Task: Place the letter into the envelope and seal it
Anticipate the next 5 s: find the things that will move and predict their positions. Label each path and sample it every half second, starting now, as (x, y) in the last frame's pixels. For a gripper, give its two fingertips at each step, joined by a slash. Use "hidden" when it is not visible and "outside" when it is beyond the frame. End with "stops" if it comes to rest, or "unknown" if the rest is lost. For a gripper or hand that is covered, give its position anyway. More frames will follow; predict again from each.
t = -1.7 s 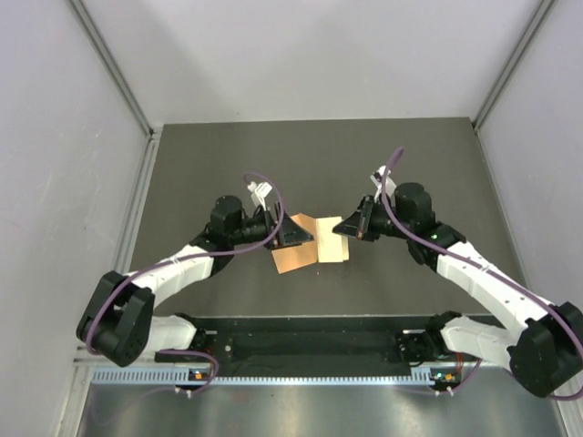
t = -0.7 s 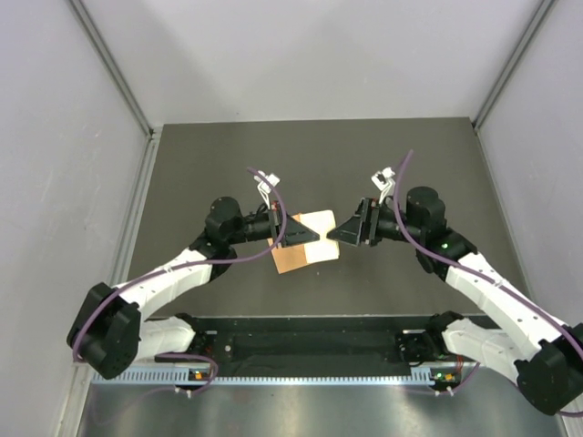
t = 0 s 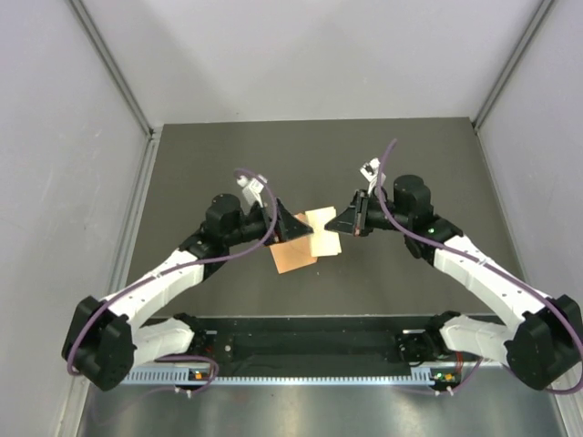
cream folded letter: (323, 231) (313, 219) (311, 219) (313, 230) (317, 243) (320, 246) (321, 248) (321, 252) (322, 257) (321, 261) (319, 266)
orange envelope: (295, 243) (295, 243) (297, 243) (301, 244) (305, 247) (307, 249) (308, 250) (310, 253) (312, 255) stops
robot's left gripper: (295, 233)/(311, 229) (255, 253)/(273, 243) (268, 247)/(276, 243) (274, 245)/(276, 244) (277, 245)/(277, 245) (277, 247)/(282, 243) (277, 261)/(281, 259) (281, 261)/(281, 261) (276, 263)/(277, 262) (281, 266)/(281, 266) (282, 267)/(282, 267)
robot's right gripper: (325, 226)/(326, 226) (313, 214)/(313, 214) (311, 216)/(311, 216) (315, 227)/(315, 227) (318, 241)/(318, 241) (324, 243)/(324, 243) (322, 244)/(323, 244) (323, 251)/(323, 251) (328, 254)/(328, 254) (326, 257)/(326, 258) (324, 264)/(324, 264)

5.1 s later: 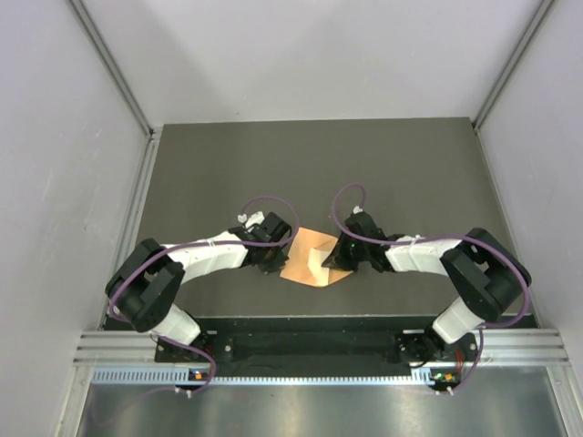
cream folded letter: (319, 267) (321, 268) (324, 270) (325, 271) (320, 276) (328, 273) (332, 267) (333, 265) (336, 260) stops
orange envelope: (313, 258) (316, 261) (318, 263) (318, 264) (315, 268) (322, 266) (328, 259) stops
robot's left gripper: (282, 267)/(282, 267) (276, 263)/(283, 260) (297, 246)/(302, 245) (302, 251)/(302, 251) (301, 253)/(301, 253) (291, 255)/(291, 255) (296, 267)/(299, 266) (308, 269)/(308, 269) stops
robot's right gripper: (323, 265)/(323, 265) (324, 268)/(325, 268) (328, 266)/(328, 266) (329, 267)/(330, 267) (324, 273)/(325, 273) (332, 270)/(332, 270) (338, 261)/(339, 261) (339, 262)/(339, 262) (347, 259)/(347, 259) (336, 253)/(336, 253) (332, 258)/(333, 259)

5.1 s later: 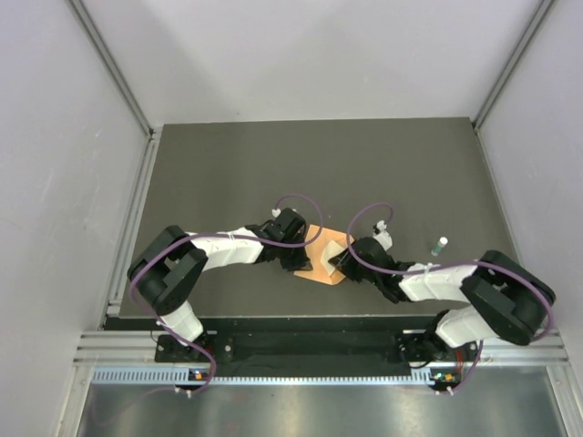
robot's left gripper: (311, 268)/(311, 268) (311, 268)/(311, 268) (311, 268)/(311, 268) (311, 268)/(311, 268) (308, 266)/(310, 265) (288, 249)/(291, 247) (297, 252)/(297, 252) (298, 253)/(298, 253) (297, 254)/(298, 254) (296, 255)/(299, 253) (297, 241)/(303, 238)
robot's right gripper: (331, 260)/(335, 263) (354, 243)/(366, 248) (336, 257)/(348, 262) (336, 259)/(343, 263) (336, 258)/(336, 258) (337, 258)/(337, 258) (329, 257)/(329, 258) (333, 259)/(333, 259) (335, 247)/(350, 255) (336, 252)/(337, 252) (336, 248)/(346, 253)

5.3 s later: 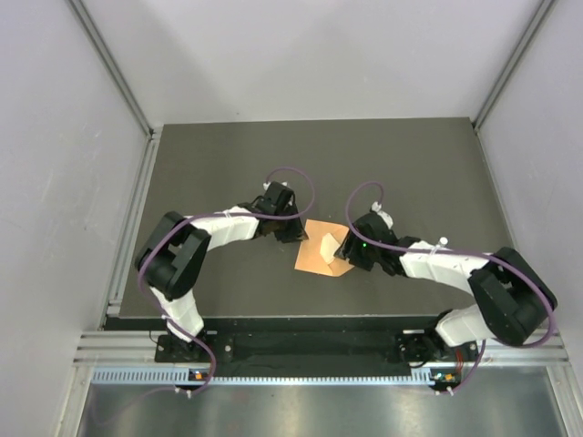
robot's left gripper: (303, 239)/(307, 237) (307, 238)/(309, 238) (307, 239)/(308, 238) (309, 243)/(310, 243) (310, 245)/(310, 245) (308, 246)/(316, 242) (300, 243)/(312, 239) (305, 247)/(316, 243) (296, 248)/(312, 245) (301, 246)/(320, 250) (299, 255)/(315, 259)
robot's right gripper: (337, 253)/(350, 259) (328, 244)/(336, 248) (339, 249)/(339, 249) (332, 250)/(332, 250) (327, 248)/(327, 248) (328, 250)/(329, 250) (334, 258)/(334, 258) (325, 257)/(325, 257) stops

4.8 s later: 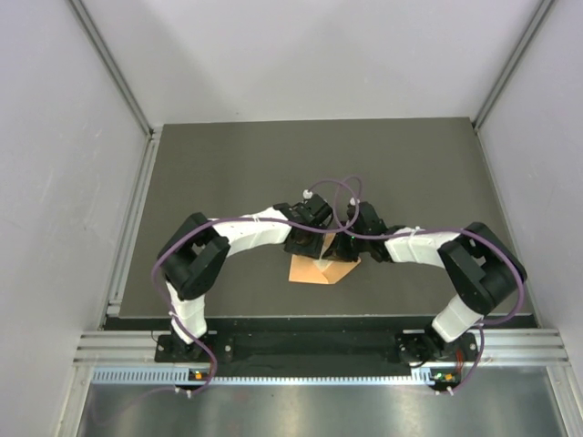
cream folded letter: (324, 255) (325, 257) (322, 257) (318, 257) (317, 257) (316, 258) (330, 236) (338, 225) (310, 240) (319, 245) (316, 239)
robot's left gripper: (299, 254)/(315, 258) (303, 255)/(314, 258) (308, 255)/(308, 255) (308, 248)/(308, 248) (298, 248)/(301, 249) (291, 252)/(296, 251) (300, 257)/(303, 256) (285, 235)/(309, 229) (302, 231)/(307, 232) (298, 229)/(304, 230) (297, 223)/(299, 224)
robot's right gripper: (323, 256)/(324, 256) (324, 257)/(324, 257) (324, 257)/(324, 257) (320, 256)/(321, 256) (320, 258)/(323, 259) (324, 258)/(324, 258) (340, 231)/(341, 231) (347, 219)/(347, 219) (321, 227)/(321, 227) (327, 232)/(327, 232) (325, 233)/(325, 233)

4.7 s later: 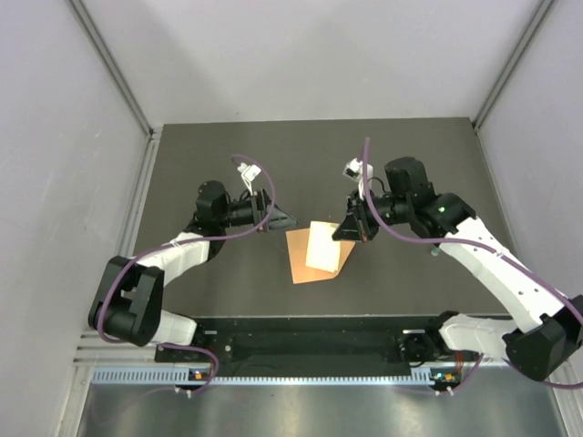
cream folded letter: (323, 247) (311, 234) (305, 226) (305, 225) (312, 231) (325, 242) (336, 252) (338, 252) (339, 252) (339, 259) (337, 262)
robot's left gripper: (295, 223)/(300, 222) (300, 225)/(301, 226) (302, 226)/(302, 226) (301, 222)/(301, 222) (285, 227)/(300, 219) (282, 253)/(300, 242) (292, 253)/(308, 241) stops
robot's right gripper: (333, 235)/(333, 235) (318, 227)/(318, 227) (312, 218)/(324, 212) (310, 218)/(310, 218) (333, 228)/(333, 228) (341, 246)/(341, 246) (341, 248)/(341, 248) (338, 247)/(338, 247) (344, 248)/(344, 248) (345, 255)/(345, 255) (341, 258)/(341, 258)

